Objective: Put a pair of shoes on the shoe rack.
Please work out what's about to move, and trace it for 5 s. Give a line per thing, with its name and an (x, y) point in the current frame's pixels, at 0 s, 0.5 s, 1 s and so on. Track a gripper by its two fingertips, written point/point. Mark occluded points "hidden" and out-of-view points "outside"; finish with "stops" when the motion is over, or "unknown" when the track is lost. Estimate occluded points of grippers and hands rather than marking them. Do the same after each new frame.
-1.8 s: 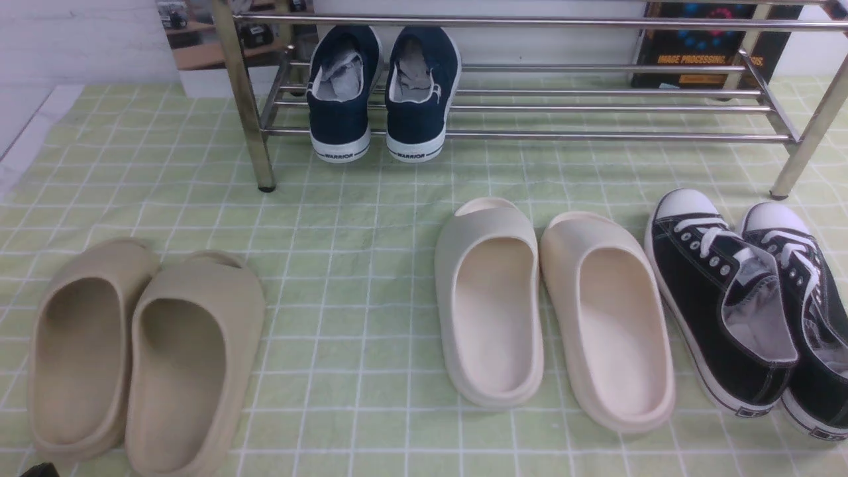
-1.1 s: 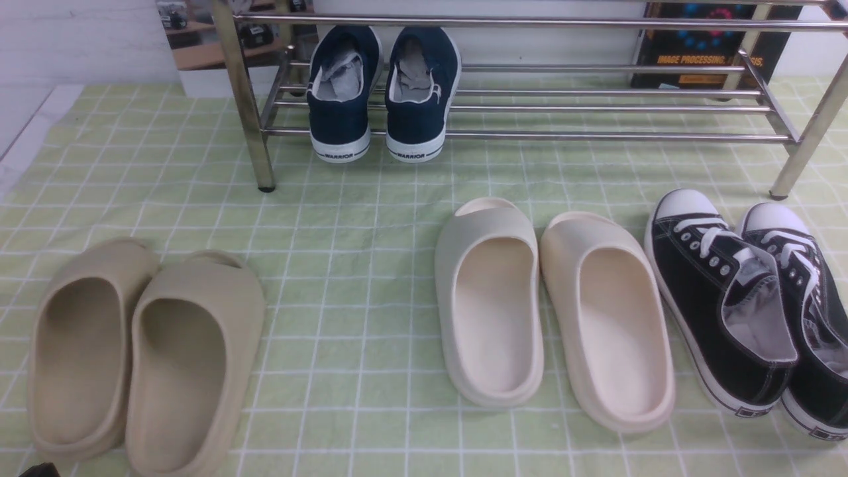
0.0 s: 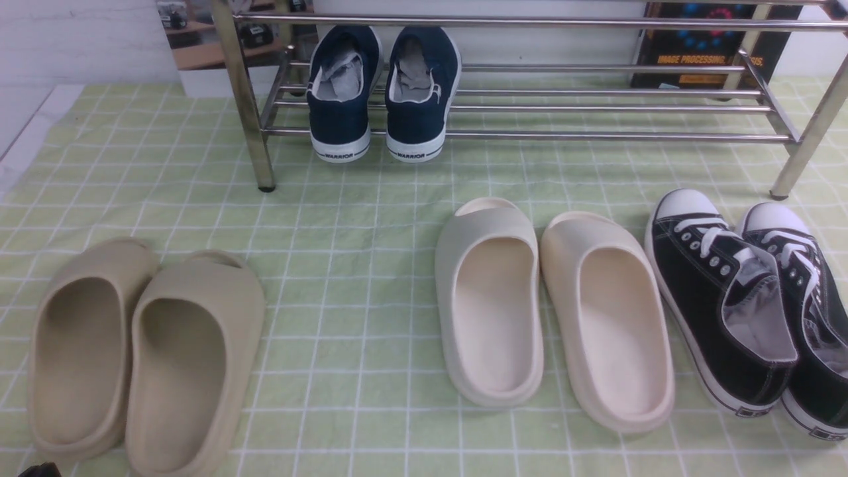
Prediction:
black canvas sneaker: (721, 302) (721, 302) (721, 302) (723, 304) (719, 290) (662, 174) (622, 110) (603, 100) stops
robot's right gripper: outside outside (770, 329)/(794, 320) (697, 371)/(726, 356) (746, 325)/(748, 324) (688, 184)/(690, 183) (616, 132)/(618, 131) (607, 131)/(610, 130) (617, 100)/(656, 79) (728, 202)/(776, 180) (802, 377)/outside

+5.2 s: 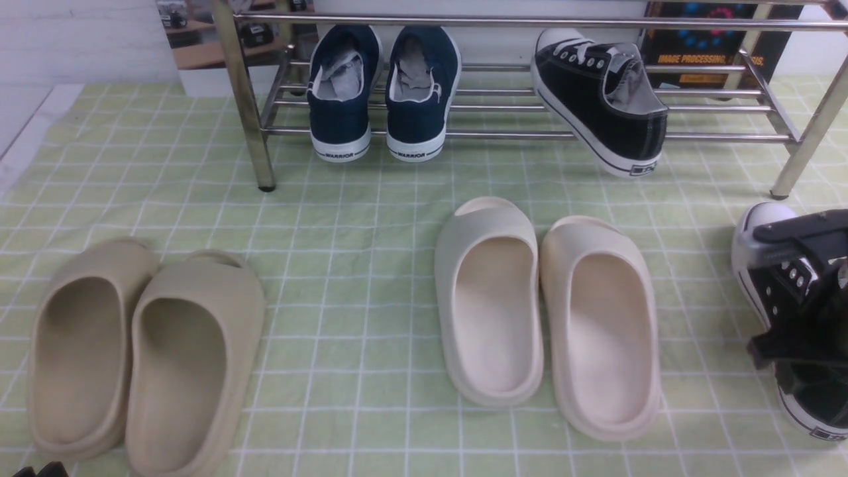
black canvas sneaker: (803, 319) (818, 281) (779, 154) (717, 105) (690, 98) (671, 102) (664, 103) stops
robot's right gripper: (782, 388)/(829, 379) (829, 343)/(832, 342) (784, 208)/(786, 207) (727, 151)/(730, 150) (667, 129)/(668, 128) (661, 126)/(672, 121) (705, 97)/(752, 79) outside outside outside outside

